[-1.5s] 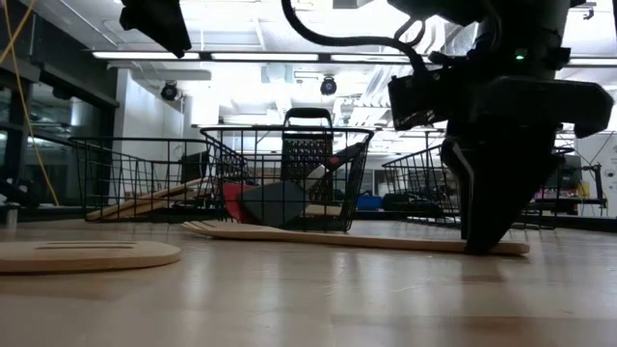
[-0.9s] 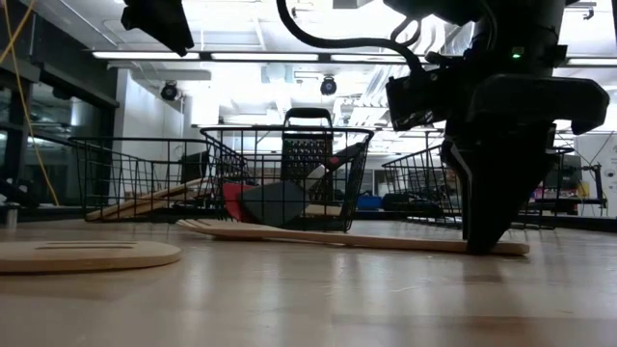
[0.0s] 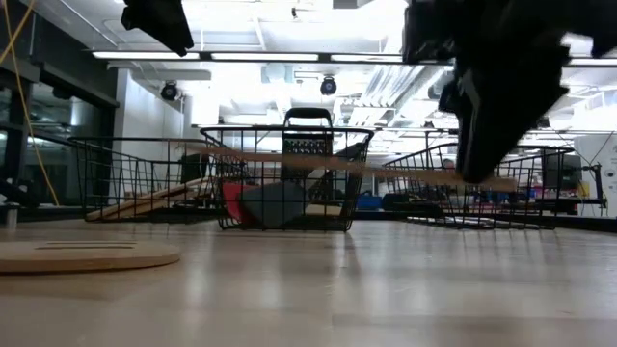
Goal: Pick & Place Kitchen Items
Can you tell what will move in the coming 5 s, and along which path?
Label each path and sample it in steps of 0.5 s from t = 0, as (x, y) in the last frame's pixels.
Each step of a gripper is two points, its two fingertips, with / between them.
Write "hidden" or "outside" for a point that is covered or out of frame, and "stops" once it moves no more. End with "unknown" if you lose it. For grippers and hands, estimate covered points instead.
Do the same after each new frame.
wooden fork: (342, 166) (358, 93) (374, 19) (409, 10) hidden hidden hidden hidden hidden hidden hidden
robot's left gripper: (186, 55)/(192, 48) (186, 55)/(192, 48) (186, 55)/(192, 47) (218, 34)/(223, 25) (240, 36)/(245, 27) outside outside outside outside outside outside
robot's right gripper: (474, 177)/(469, 177) (465, 98)/(461, 101) (456, 51)/(456, 54) (436, 21)/(437, 23) (431, 24)/(432, 27) (404, 5)/(404, 11) outside/(377, 1) (371, 0)/(370, 7) (362, 1)/(362, 8) (362, 4)/(362, 10) (362, 4)/(362, 22)

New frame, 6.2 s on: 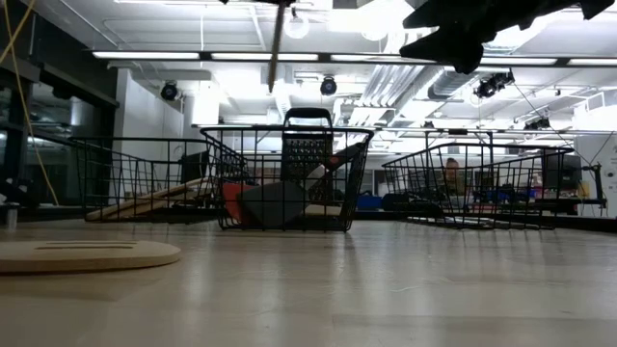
wooden fork: (279, 21) (245, 30) (220, 40) (200, 68) (181, 99) (174, 124) (165, 147) (152, 166) (149, 177) (148, 193) (148, 197)
robot's left gripper: (290, 1)/outside (251, 27)/(256, 27) (224, 43)/(228, 44) (206, 72)/(211, 74) (185, 103)/(190, 105) (174, 133)/(180, 134) (172, 149)/(178, 149) (165, 165)/(170, 166) (166, 173)/(172, 175) (166, 174)/(174, 176) (172, 140)/(182, 140)
robot's right gripper: (404, 26)/(402, 50) (405, 29)/(403, 53) (405, 30)/(403, 55) (405, 31)/(403, 55) (406, 33)/(405, 58) (406, 33)/(405, 58) (408, 37)/(406, 62) (408, 38)/(406, 62) (408, 38)/(406, 62) (408, 38)/(406, 62) (410, 42)/(408, 67)

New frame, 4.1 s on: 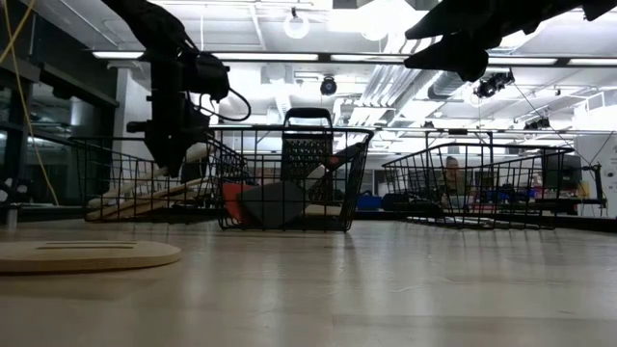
wooden fork: (148, 178) (148, 197) stops
robot's left gripper: (167, 173)/(173, 175) (165, 174)/(175, 176) (172, 130)/(182, 130) (175, 105)/(182, 99) (150, 87)/(151, 77) (113, 80)/(107, 66) (117, 80)/(112, 69) (128, 83)/(124, 74) (121, 96)/(117, 88) (113, 89)/(108, 76) (95, 72)/(91, 54)
robot's right gripper: (408, 38)/(406, 62) (408, 37)/(407, 63) (410, 43)/(408, 67) (410, 43)/(409, 67) (410, 43)/(409, 67) (432, 55)/(428, 76) (475, 37)/(458, 68) (491, 35)/(468, 67) (487, 52)/(466, 80) (487, 68)/(467, 92) (484, 71)/(466, 96)

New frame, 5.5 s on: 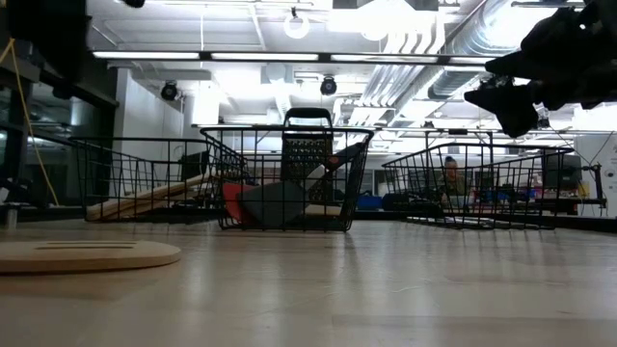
slotted wooden spoon: (77, 256) (77, 256) (77, 256) (77, 256) (77, 256) (77, 255) (98, 221) (89, 52) (204, 16) (268, 42) (263, 53)
robot's left gripper: (78, 79)/(81, 60) outside outside outside outside outside outside (53, 53)/(40, 44) (235, 6)/(240, 7) (247, 51)/(251, 54) (250, 56)/(254, 60)

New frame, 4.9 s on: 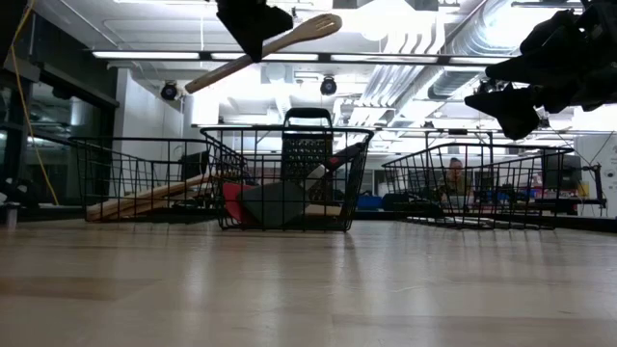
slotted wooden spoon: (266, 50) (252, 65) (225, 80) (198, 105) (176, 144) (165, 161) (155, 174) (144, 186) (124, 194) (116, 197) (116, 197)
robot's left gripper: (250, 55)/(255, 59) (243, 71)/(247, 75) (213, 74)/(217, 77) (187, 104)/(191, 106) (173, 145)/(178, 147) (164, 162)/(169, 164) (161, 173)/(165, 174) (155, 177)/(165, 179) (181, 134)/(191, 136) (211, 109)/(212, 106) (186, 103)/(182, 95)

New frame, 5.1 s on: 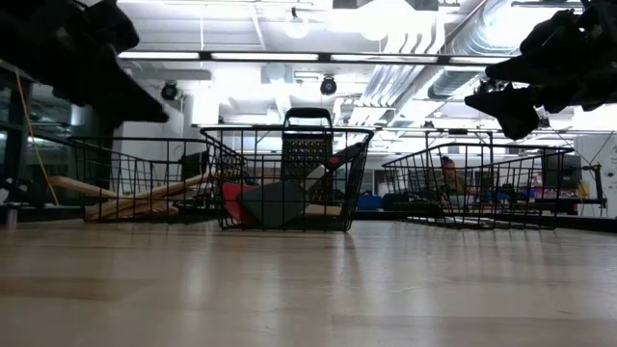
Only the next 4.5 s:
robot's left gripper: (171, 113)/(166, 103) (56, 166)/(56, 166) (71, 170)/(71, 170) (139, 163)/(139, 163) (106, 182)/(106, 182) (45, 166)/(45, 166) (18, 172)/(18, 172) (43, 173)/(43, 173) (34, 174)/(34, 174) (49, 179)/(49, 179)

